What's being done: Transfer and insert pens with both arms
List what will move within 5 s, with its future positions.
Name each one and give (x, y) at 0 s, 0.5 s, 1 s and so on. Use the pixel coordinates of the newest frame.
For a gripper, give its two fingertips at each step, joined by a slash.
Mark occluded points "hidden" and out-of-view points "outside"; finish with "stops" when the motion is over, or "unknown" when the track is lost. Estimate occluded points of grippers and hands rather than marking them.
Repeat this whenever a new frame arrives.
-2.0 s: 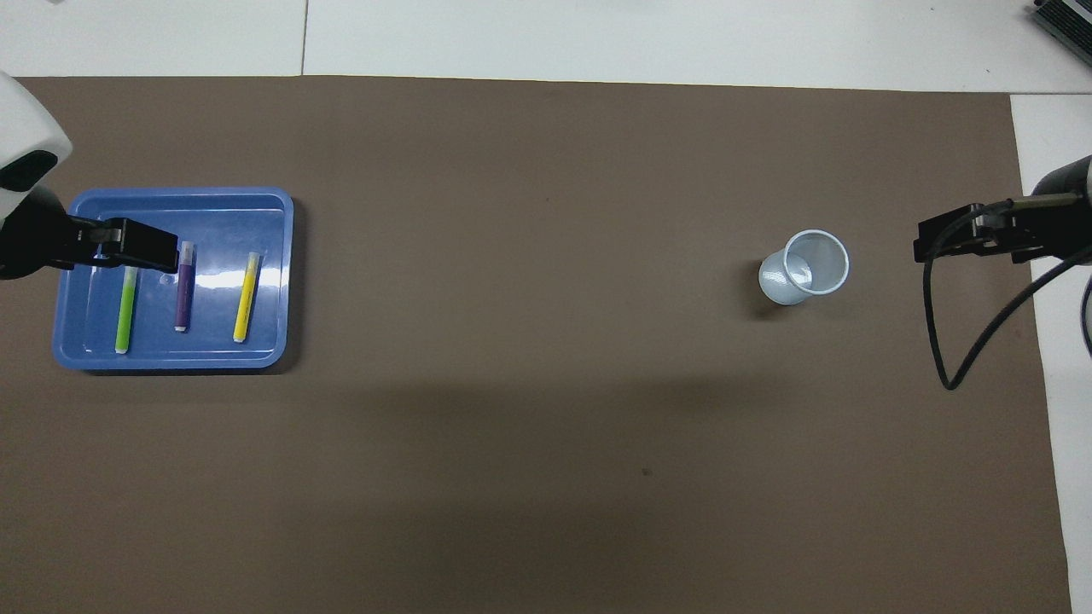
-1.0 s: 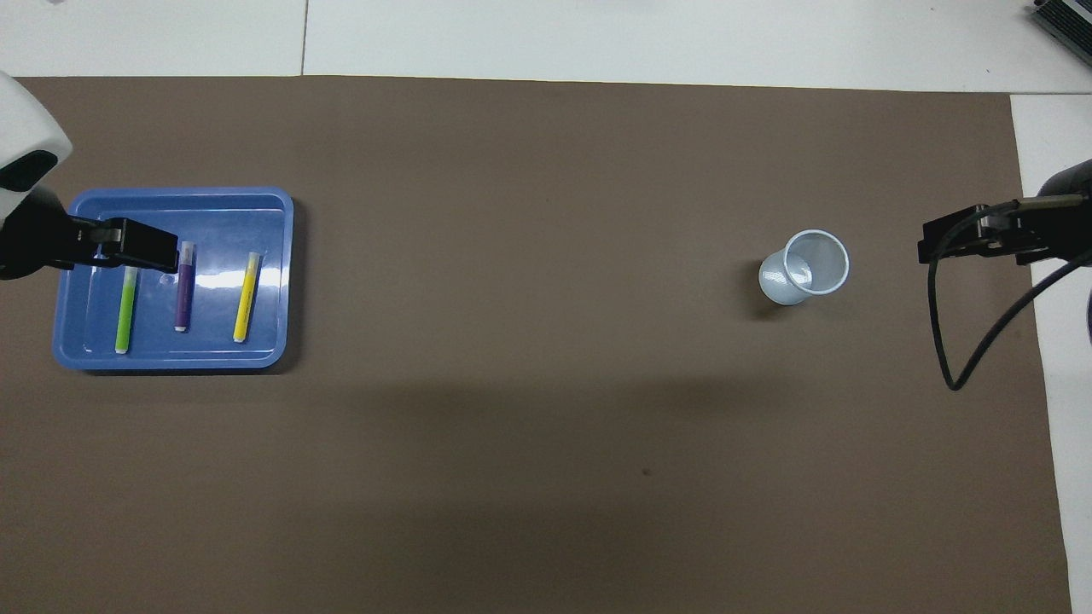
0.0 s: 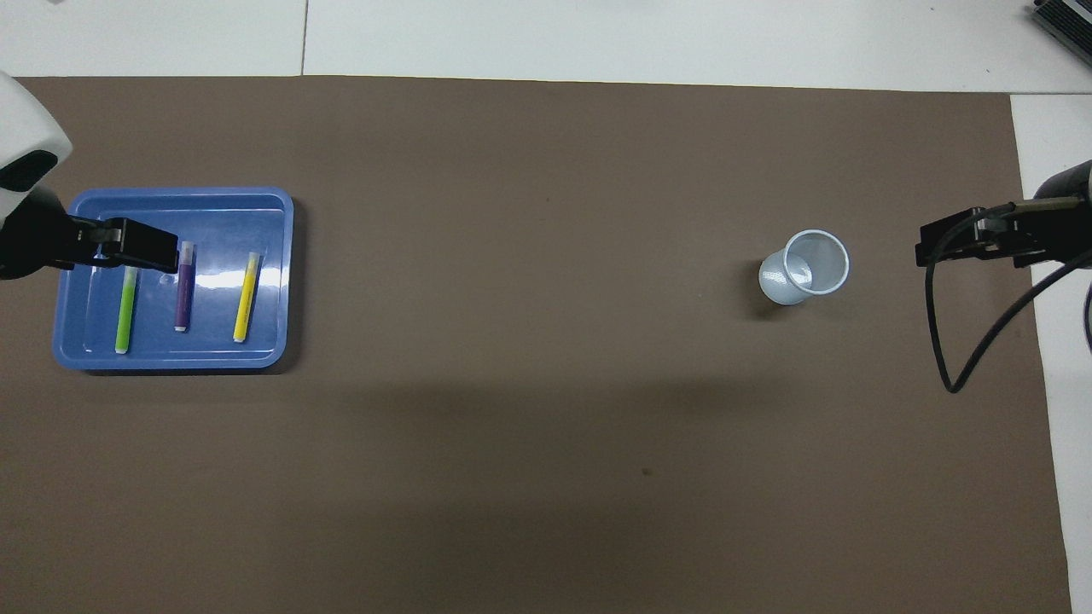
robot's left gripper: (168, 260)/(69, 257) (168, 260)/(69, 257) (168, 260)/(69, 257) (168, 260)/(69, 257) (168, 260)/(69, 257) (166, 260)/(68, 257) (150, 262)/(51, 255) (158, 251)/(63, 244) (200, 254)/(118, 248) (251, 267)/(185, 263) (257, 257)/(201, 256)

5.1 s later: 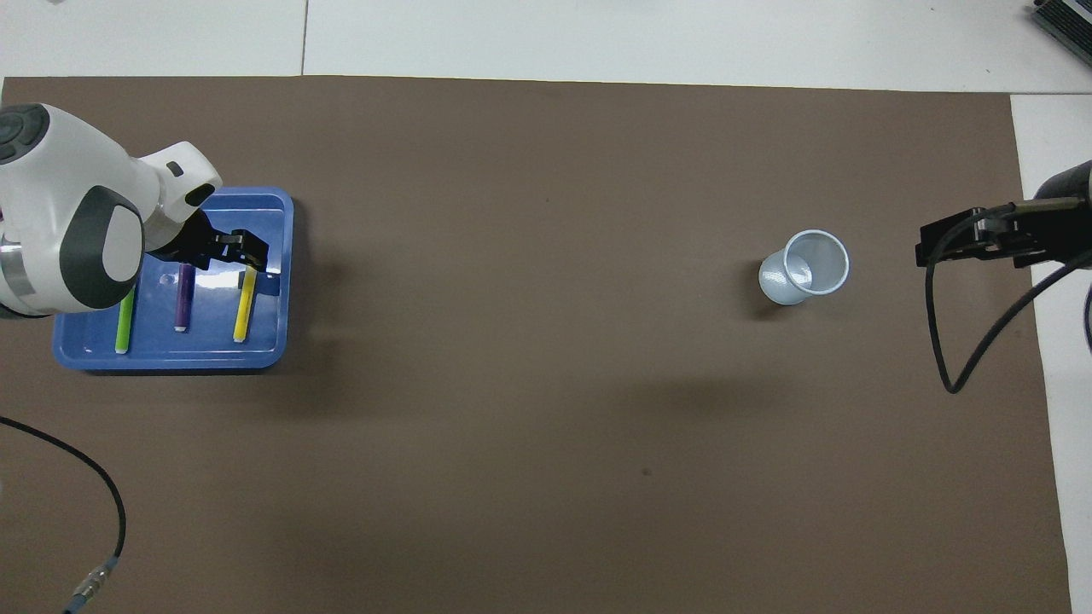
yellow pen: (246, 297) (246, 297) (246, 297) (247, 298) (241, 297) (247, 294) (314, 297) (423, 291) (493, 270) (543, 271) (566, 276)
robot's left gripper: (261, 263)/(207, 261) (264, 273)/(220, 272) (267, 284)/(232, 283) (254, 285)/(244, 285) (238, 273)/(227, 273) (222, 260)/(211, 261) (313, 277)/(303, 283) (427, 277)/(421, 288) (492, 258)/(491, 270) (556, 264)/(556, 277) (564, 263)/(565, 277)
robot's right gripper: (1015, 256)/(923, 255) (1015, 256)/(923, 255) (1015, 256)/(923, 255) (1015, 256)/(923, 255) (1009, 268)/(917, 269) (936, 272)/(845, 283) (831, 277)/(750, 284) (724, 283)/(649, 264) (672, 287)/(606, 258) (623, 276)/(568, 253) (615, 264)/(562, 251)

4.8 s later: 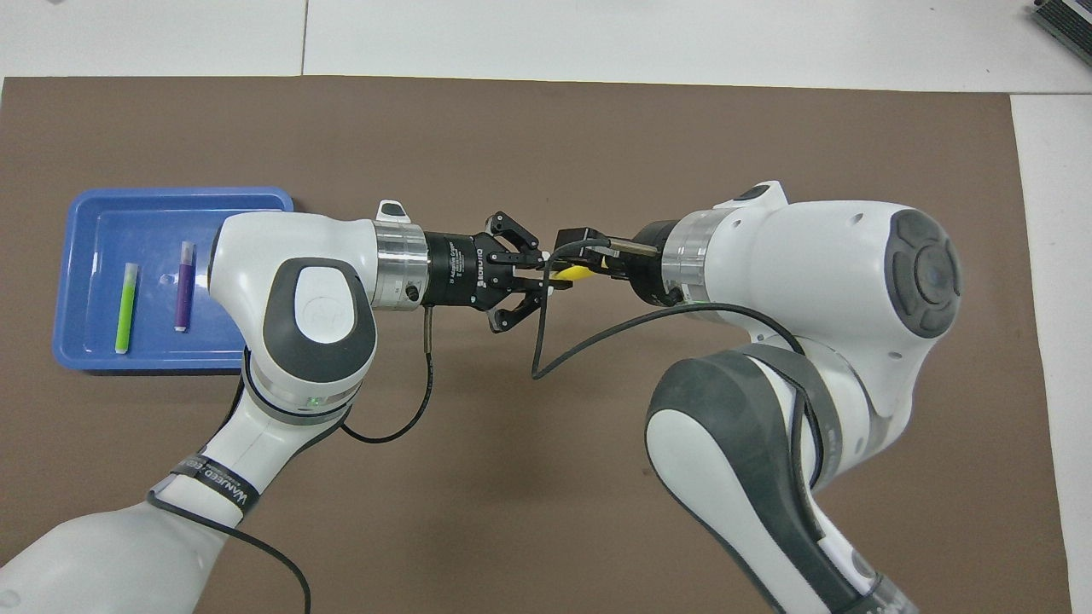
yellow pen: (565, 275) (568, 278) (570, 277) (575, 276) (611, 275) (740, 261) (823, 240) (834, 239) (834, 260) (813, 273) (798, 276)
robot's left gripper: (566, 265)/(567, 278) (564, 268)/(565, 281) (562, 266)/(563, 280) (559, 252)/(563, 297) (547, 246)/(546, 321) (517, 277)/(501, 346) (466, 309)/(424, 360) (395, 304)/(331, 328) (306, 274)/(238, 277) (235, 265)/(170, 263) (208, 262)/(147, 262)
robot's right gripper: (613, 268)/(559, 251) (607, 262)/(567, 254) (595, 258)/(583, 256) (594, 259)/(581, 257) (623, 255)/(610, 255) (769, 236)/(756, 242) (853, 216)/(841, 223) (853, 215)/(841, 221) (850, 239)/(838, 244) (861, 239)/(836, 252) (895, 229)/(834, 259)

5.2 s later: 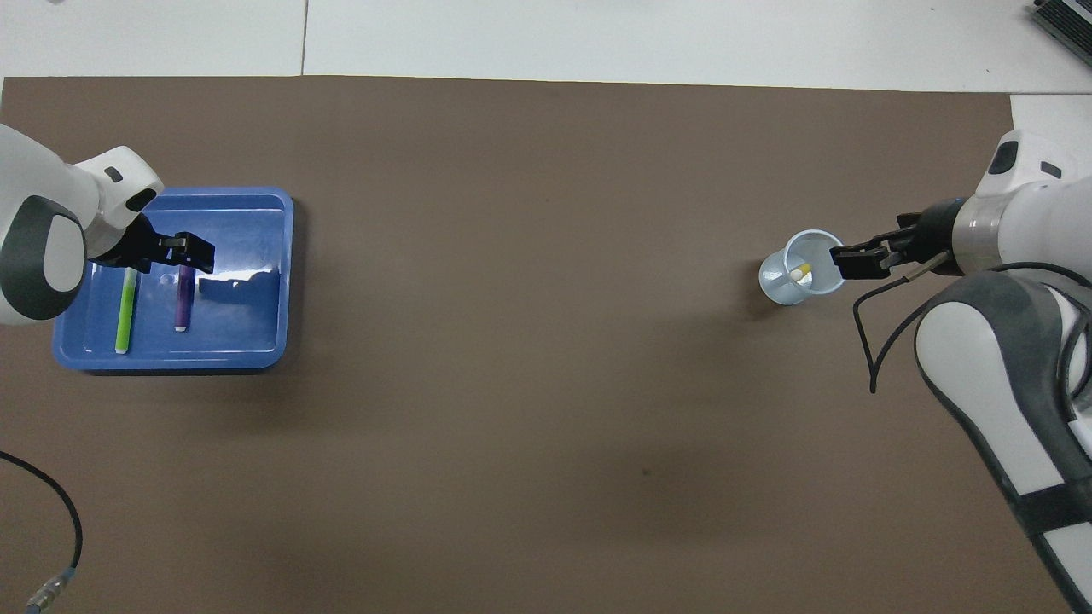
purple pen: (184, 287) (184, 287) (184, 287) (184, 287) (186, 287) (188, 288) (205, 282) (261, 281) (342, 282) (426, 276) (475, 270)
robot's left gripper: (206, 264)/(147, 264) (197, 267)/(148, 265) (200, 273)/(161, 270) (202, 276)/(169, 274) (197, 279)/(178, 278) (193, 279)/(183, 278) (196, 262)/(186, 263) (270, 266)/(261, 271) (350, 269)/(342, 278) (429, 265)/(424, 277) (489, 256)/(486, 269)
robot's right gripper: (897, 224)/(835, 255) (851, 226)/(784, 249) (779, 247)/(711, 257) (664, 279)/(593, 282) (592, 285)/(524, 278) (563, 276)/(500, 255) (550, 265)/(489, 235) (548, 267)/(488, 235) (528, 281)/(468, 245) (524, 290)/(467, 268) (517, 291)/(467, 277)

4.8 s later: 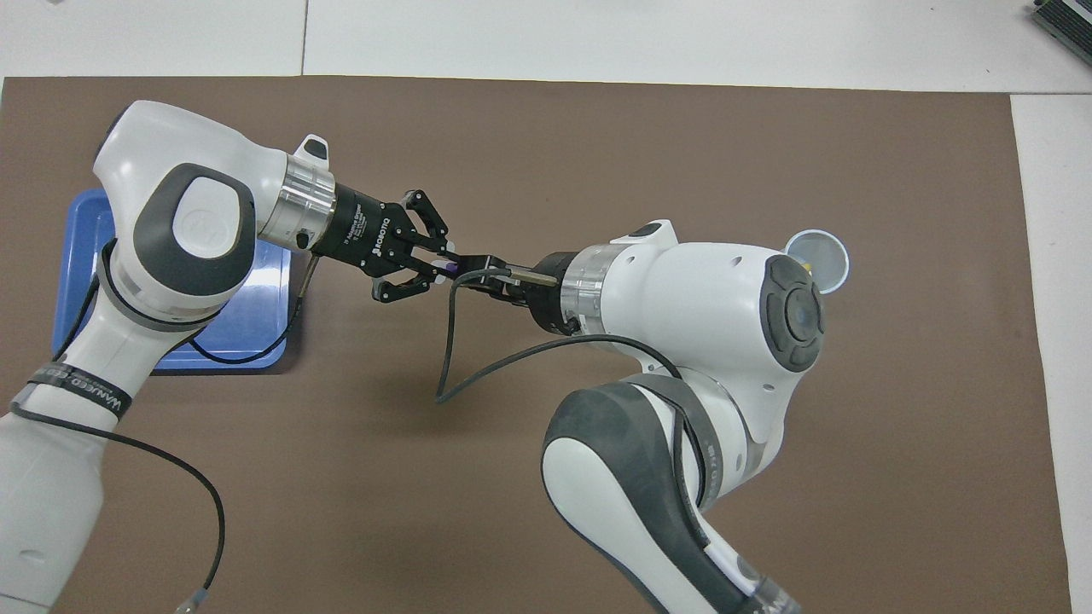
purple pen: (466, 269) (484, 271) (502, 273) (504, 273) (506, 273) (524, 274) (625, 270) (769, 254) (842, 253) (853, 261) (834, 271)
robot's left gripper: (465, 262)/(461, 274) (489, 254)/(487, 267) (492, 264)/(489, 277) (494, 265)/(491, 277) (495, 266)/(492, 278) (483, 231)/(471, 291) (434, 257)/(398, 320) (346, 271)/(290, 303) (260, 265)/(191, 269) (194, 259)/(127, 259) (155, 288)/(97, 290)
robot's right gripper: (514, 295)/(460, 276) (529, 288)/(481, 279) (544, 268)/(507, 263) (528, 266)/(508, 264) (521, 266)/(508, 265) (529, 266)/(516, 264) (632, 262)/(618, 266) (806, 230)/(796, 240) (867, 237)/(858, 248) (876, 245)/(868, 257) (868, 247)/(859, 262)

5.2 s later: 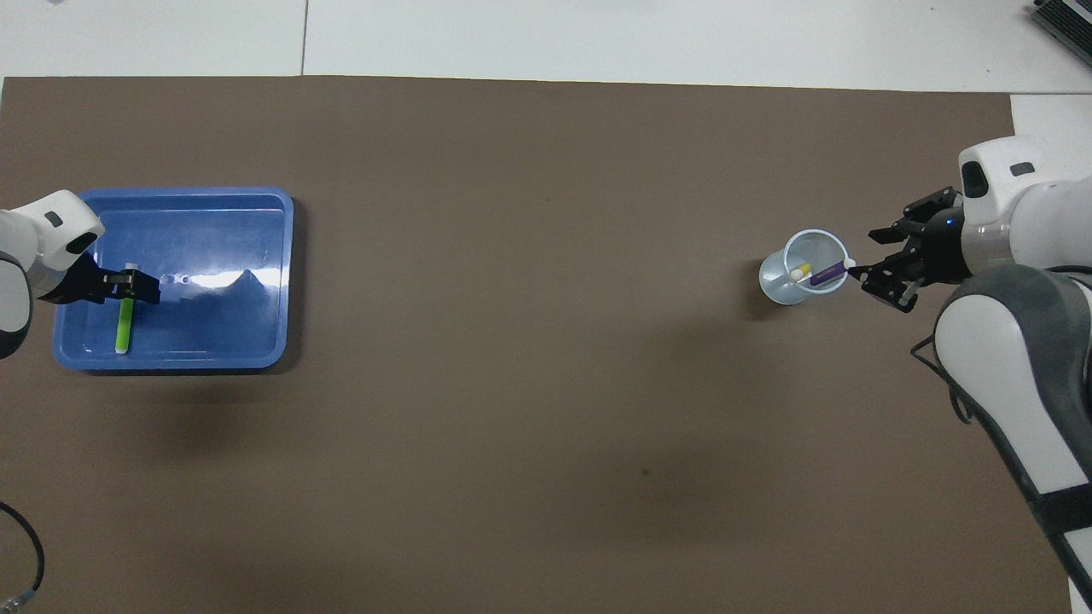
green pen: (126, 309) (126, 309) (126, 309) (129, 309) (154, 292) (236, 297) (334, 296) (397, 286) (453, 279) (473, 276) (468, 272)
robot's left gripper: (151, 295)/(99, 295) (144, 297)/(104, 296) (144, 301)/(112, 300) (136, 301)/(125, 301) (146, 274)/(136, 275) (241, 284)/(231, 289) (342, 288)/(334, 297) (406, 278)/(401, 289) (461, 272)/(458, 285) (483, 269)/(480, 281) (476, 265)/(474, 278)
robot's right gripper: (872, 239)/(854, 271) (881, 224)/(847, 286) (786, 241)/(744, 298) (709, 275)/(647, 302) (629, 284)/(560, 276) (558, 296)/(496, 267) (509, 290)/(454, 251) (508, 287)/(458, 255) (505, 286)/(461, 258) (501, 281)/(463, 262) (491, 275)/(479, 269)

